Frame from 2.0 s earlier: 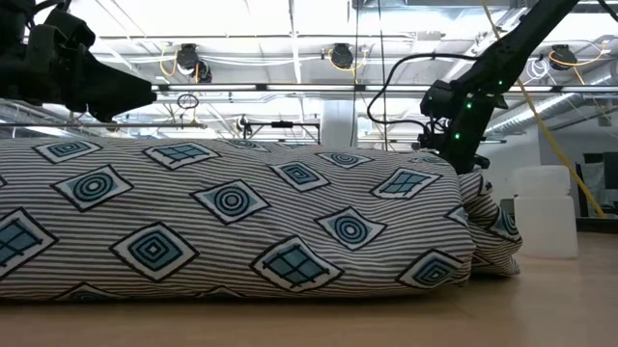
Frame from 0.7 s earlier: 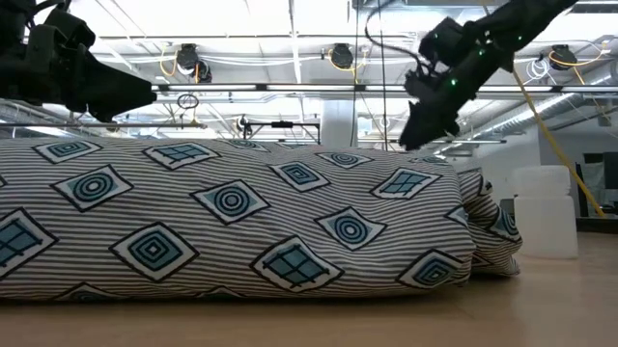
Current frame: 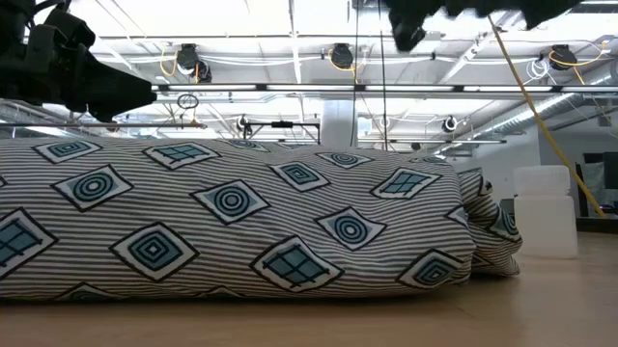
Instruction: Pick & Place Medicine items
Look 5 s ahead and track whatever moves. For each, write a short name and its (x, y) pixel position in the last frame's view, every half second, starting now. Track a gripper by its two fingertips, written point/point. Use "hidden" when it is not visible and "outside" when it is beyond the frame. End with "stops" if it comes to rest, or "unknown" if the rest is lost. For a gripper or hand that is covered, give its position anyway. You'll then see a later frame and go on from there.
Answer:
robot's right gripper: outside outside (547, 17)/(499, 40) (539, 123)/(506, 128) (543, 150)/(510, 154) (557, 161)/(518, 165) (557, 168)/(517, 170) (557, 168)/(516, 170) (550, 168)/(521, 170) (548, 168)/(523, 170) (544, 159)/(517, 163)

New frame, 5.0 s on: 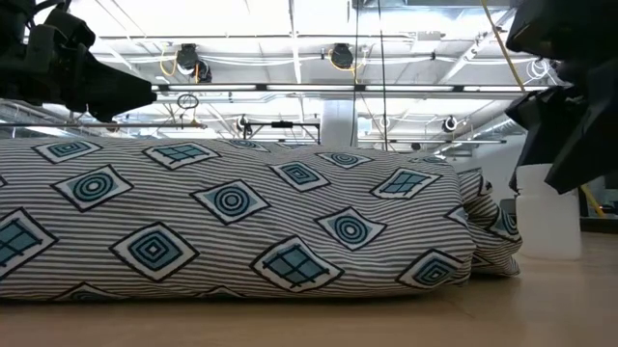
white plastic bottle: (548, 212) (548, 212) (527, 198) (474, 164) (410, 120) (398, 138) (411, 154) hidden hidden hidden hidden
robot's right gripper: (544, 159)/(517, 163) (544, 161)/(518, 163) (537, 162)/(514, 163) (481, 146)/(466, 147) (415, 94)/(410, 96) (396, 117)/(401, 116) (414, 134)/(421, 134) (414, 157)/(422, 157) (419, 169)/(427, 169) (423, 178)/(431, 177) (428, 181)/(436, 181)

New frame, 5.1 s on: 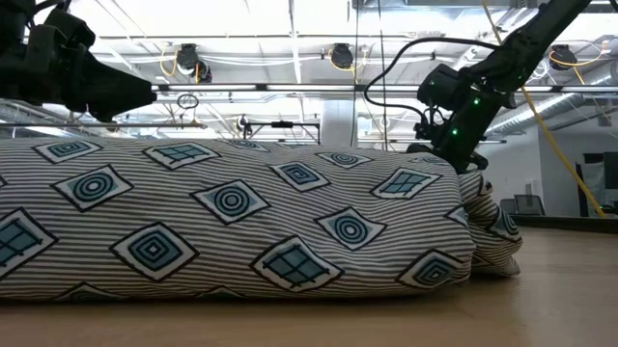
robot's right gripper: (428, 181)/(436, 181) (431, 187)/(440, 186) (431, 187)/(440, 186) (431, 187)/(440, 186) (428, 179)/(439, 179) (427, 178)/(440, 177) (414, 164)/(427, 164) (390, 129)/(400, 132) (376, 110)/(384, 114) (377, 100)/(379, 106) (380, 99)/(377, 111)

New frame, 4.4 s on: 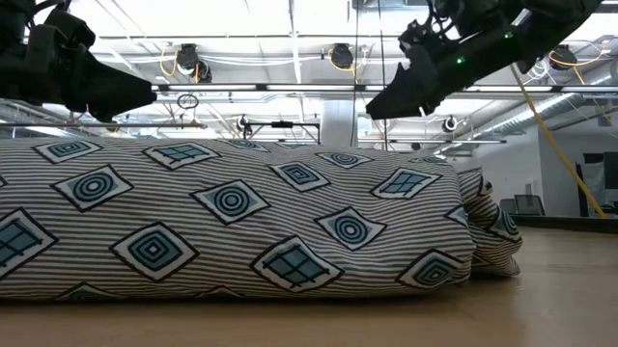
pink box: hidden hidden hidden hidden hidden hidden hidden hidden hidden (300, 65) (317, 77)
robot's right gripper: (376, 103)/(380, 108) (380, 96)/(378, 107) (370, 120)/(361, 128) (352, 183)/(344, 173) (357, 206)/(348, 193) (363, 205)/(345, 201) (365, 204)/(351, 203) (361, 203)/(353, 203) (348, 181)/(346, 183) (352, 93)/(350, 98) (352, 77)/(355, 80)

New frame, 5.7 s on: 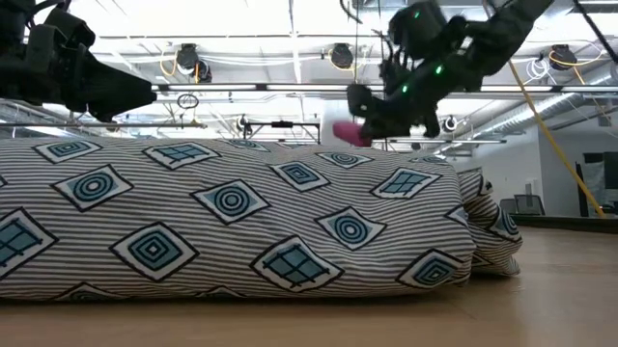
robot's left gripper: (159, 96)/(152, 85) (159, 96)/(152, 85) (159, 96)/(152, 85) (159, 96)/(152, 85) (159, 96)/(152, 85) (159, 96)/(152, 85) (159, 96)/(152, 85) (159, 96)/(152, 85) (160, 83)/(152, 71) (159, 65)/(150, 40) (129, 112)/(121, 90)
robot's right gripper: (371, 134)/(377, 135) (372, 166)/(378, 168) (369, 167)/(377, 169) (364, 168)/(378, 171) (362, 169)/(378, 172) (352, 162)/(364, 164) (363, 162)/(372, 164) (365, 128)/(370, 132) (410, 40)/(405, 51) (433, 61)/(428, 69) (435, 66)/(430, 74)

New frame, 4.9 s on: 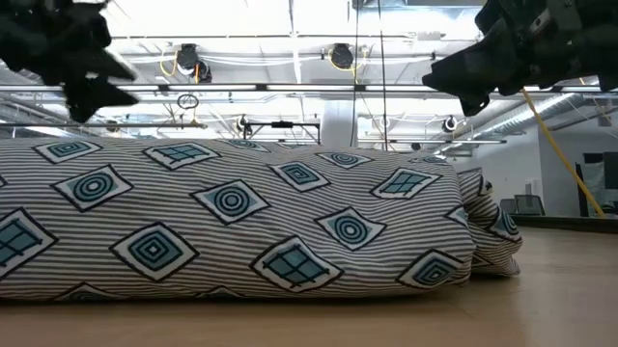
black bottle: hidden hidden hidden hidden hidden hidden (316, 47) (352, 36) (367, 37) (366, 45) (364, 55)
robot's left gripper: (145, 100)/(138, 77) (38, 201)/(18, 198) outside outside (70, 205)/(60, 202) (247, 73)/(249, 63) (328, 50)/(332, 38) (364, 31)/(370, 19) (364, 42)/(370, 31) (364, 44)/(370, 33) (346, 60)/(358, 43)
robot's right gripper: (435, 66)/(430, 74) (431, 73)/(427, 81) (432, 78)/(428, 86) (433, 80)/(428, 88) (431, 75)/(427, 83) (428, 60)/(423, 69) (411, 60)/(405, 73) (390, 21)/(375, 53) (385, 21)/(373, 47) (380, 32)/(377, 39) (376, 47)/(374, 52)

